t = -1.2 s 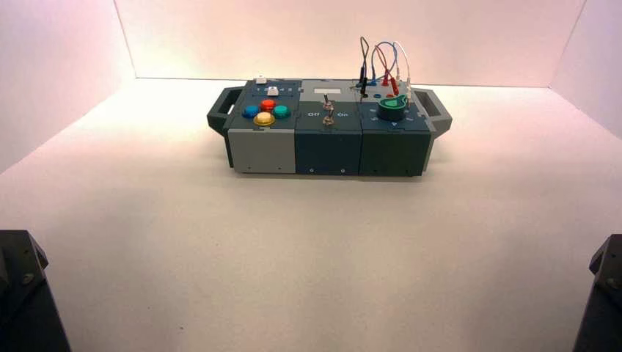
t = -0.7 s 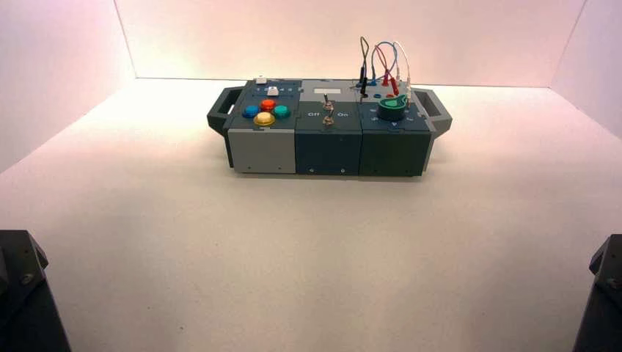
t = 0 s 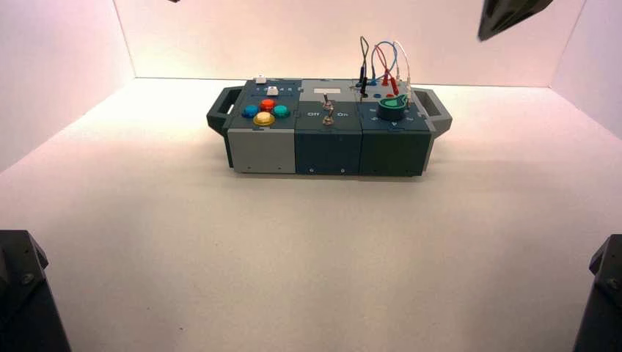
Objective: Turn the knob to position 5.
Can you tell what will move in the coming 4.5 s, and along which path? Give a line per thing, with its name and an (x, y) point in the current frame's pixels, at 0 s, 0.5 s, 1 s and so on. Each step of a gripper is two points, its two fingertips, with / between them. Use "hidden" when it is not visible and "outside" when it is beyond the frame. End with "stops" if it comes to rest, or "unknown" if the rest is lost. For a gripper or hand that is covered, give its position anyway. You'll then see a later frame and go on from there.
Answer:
left gripper: (175, 2)/(178, 1) (209, 9)/(213, 7) outside outside outside outside outside outside outside outside
right gripper: (478, 38)/(482, 41) (438, 76)/(442, 78) (421, 97)/(425, 99) (410, 102)/(414, 104) (399, 99)/(403, 101) (387, 96)/(392, 98) (380, 95)/(384, 97) (377, 95)/(382, 97) (379, 84)/(383, 86) (396, 66)/(400, 68)

